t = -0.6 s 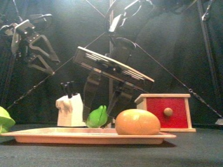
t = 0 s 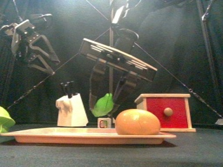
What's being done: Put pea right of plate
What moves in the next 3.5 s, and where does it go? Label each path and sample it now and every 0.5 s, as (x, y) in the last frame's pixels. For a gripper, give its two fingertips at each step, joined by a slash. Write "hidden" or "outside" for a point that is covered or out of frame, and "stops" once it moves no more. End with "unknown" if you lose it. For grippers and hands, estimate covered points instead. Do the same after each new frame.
green toy pea pod: (103, 106) (153, 105) (204, 105) (220, 126) (220, 129) (220, 132) stops
right gripper: (92, 111)/(109, 115) (143, 111)/(158, 112) (194, 110)/(207, 109) (221, 125)/(222, 123) (222, 132)/(222, 130) (222, 135)/(222, 133) stops

